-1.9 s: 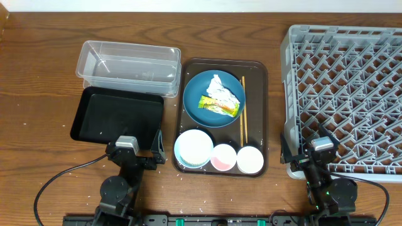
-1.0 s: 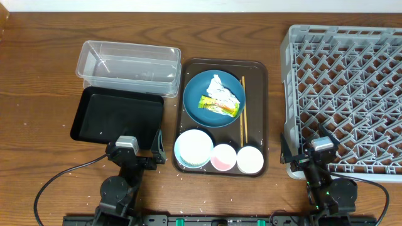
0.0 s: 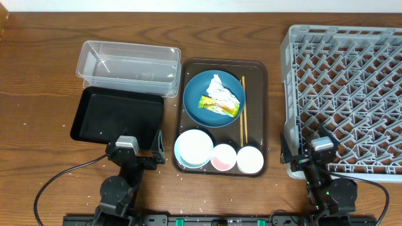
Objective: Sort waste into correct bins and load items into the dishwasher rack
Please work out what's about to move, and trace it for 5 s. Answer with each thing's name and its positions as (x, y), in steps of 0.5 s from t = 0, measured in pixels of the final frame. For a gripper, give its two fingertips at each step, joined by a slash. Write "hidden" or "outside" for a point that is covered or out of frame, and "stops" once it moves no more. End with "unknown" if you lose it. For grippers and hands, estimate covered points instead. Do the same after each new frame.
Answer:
robot's left gripper: (127, 129)/(158, 131) (127, 129)/(158, 131) (127, 129)/(158, 131) (127, 129)/(158, 131) (127, 129)/(158, 131) (129, 129)/(160, 132) (140, 127)/(171, 137) (153, 108)/(185, 115) (178, 144)/(208, 151) (205, 155)/(221, 161) (202, 150)/(204, 151)
robot's right gripper: (282, 134)/(316, 125) (282, 134)/(316, 125) (282, 134)/(316, 125) (282, 134)/(316, 125) (282, 134)/(316, 125) (281, 134)/(314, 125) (273, 141)/(303, 128) (277, 113)/(307, 107) (276, 114)/(305, 116) (279, 115)/(307, 120) (279, 116)/(307, 122)

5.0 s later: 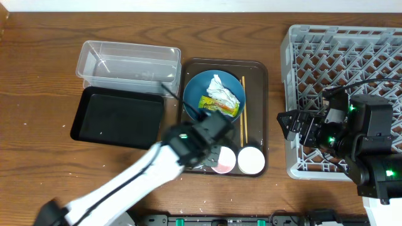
pink cup: (222, 159) (222, 159) (222, 159) (221, 157) (220, 129) (241, 131) (239, 132) (241, 130) (273, 119) (338, 117) (331, 128)
robot's left gripper: (202, 150)/(204, 151) (188, 140)/(205, 143) (207, 156)/(214, 158) (208, 155)/(209, 156) (206, 129)/(207, 129) (231, 129)/(232, 129) (230, 131)/(231, 131) (228, 130)/(229, 132) (217, 117)/(222, 121) (212, 114)/(217, 118) (212, 114)/(217, 119)
robot's right gripper: (279, 116)/(307, 122) (279, 116)/(307, 122) (279, 116)/(307, 122) (279, 117)/(307, 122) (265, 121)/(290, 116) (232, 149)/(241, 119) (232, 154)/(239, 122) (237, 150)/(240, 127) (271, 128)/(284, 117) (339, 119)/(356, 131) (322, 122)/(341, 136)

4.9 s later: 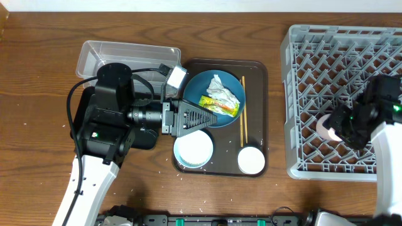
pale green cup: (251, 161) (251, 161) (251, 161) (251, 161) (251, 161) (251, 161) (249, 161) (246, 138) (228, 119) (225, 120) (224, 118)
robot's left gripper: (212, 114)/(216, 118) (225, 127)/(235, 132) (218, 132)/(233, 136) (218, 133)/(232, 137) (212, 142)/(230, 147) (219, 147)/(241, 159) (229, 150)/(242, 156) (237, 141)/(238, 141) (211, 112)/(212, 112) (217, 119)/(217, 119) (214, 119)/(220, 119)
robot's right gripper: (325, 123)/(342, 136) (323, 110)/(351, 131) (330, 114)/(334, 117) (331, 121)/(332, 121) (331, 109)/(345, 120) (321, 119)/(338, 131) (308, 126)/(326, 136) (302, 127)/(319, 133) (266, 136)/(276, 114) (233, 142)/(236, 118) (230, 134)/(234, 117)

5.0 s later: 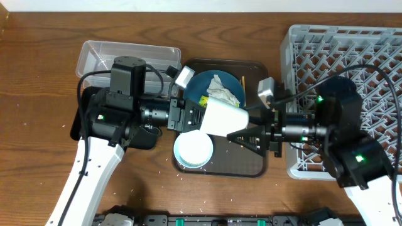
pale green cup: (224, 118) (325, 104) (373, 131) (369, 135) (365, 140) stops
light blue bowl: (193, 149) (193, 149) (193, 149) (193, 149) (193, 149) (193, 149) (188, 140) (173, 120) (154, 109) (146, 105) (144, 107)
white rice: (195, 148) (195, 148) (195, 148) (195, 148) (195, 148) hidden hidden hidden (149, 122) (138, 124) (136, 124)
robot's left gripper: (214, 119)/(220, 119) (204, 115)/(217, 114) (203, 118)/(216, 117) (204, 123)/(219, 122) (186, 145)/(209, 149) (206, 153)/(218, 157) (209, 155)/(210, 155) (187, 117)/(187, 117) (153, 98)/(153, 98) (138, 93)/(138, 93) (139, 97)/(139, 97)
robot's right gripper: (230, 134)/(234, 117) (324, 116)/(341, 122) (370, 128)/(380, 145) (363, 117)/(372, 138) (334, 104)/(353, 119) (326, 105)/(345, 119) stops

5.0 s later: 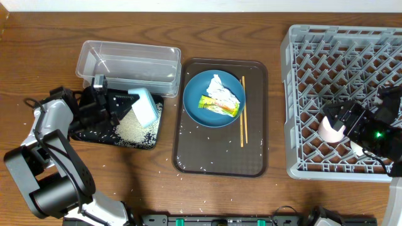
light blue bowl: (144, 107) (144, 110) (172, 114) (197, 139) (205, 148) stops
crumpled white napkin: (222, 94) (222, 94) (222, 94) (222, 94) (222, 94) (222, 94) (220, 93) hidden hidden hidden (167, 56)
robot's left gripper: (139, 97)/(139, 97) (140, 102)/(140, 102) (172, 113)/(172, 113) (214, 150)/(215, 151) (211, 146)/(228, 152) (211, 89)/(234, 97) (222, 95)/(225, 96) (219, 76)/(220, 76) (209, 85)/(229, 93) (217, 93)/(218, 93) (187, 61)/(188, 62)

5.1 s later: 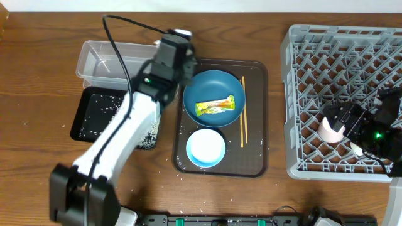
crumpled white napkin: (167, 56) (160, 71) stops
yellow-green snack wrapper: (215, 105) (215, 105) (215, 105) (223, 105) (226, 91) hidden hidden hidden (134, 75) stops
robot's left gripper: (174, 60)/(176, 60) (189, 78)/(208, 84) (210, 107)/(223, 119) (216, 114)/(216, 115) (218, 97)/(218, 97) (159, 53)/(167, 54) (148, 60)/(173, 64) (128, 79)/(163, 86) (107, 80)/(147, 87) (98, 107)/(138, 110) (112, 131)/(145, 130)

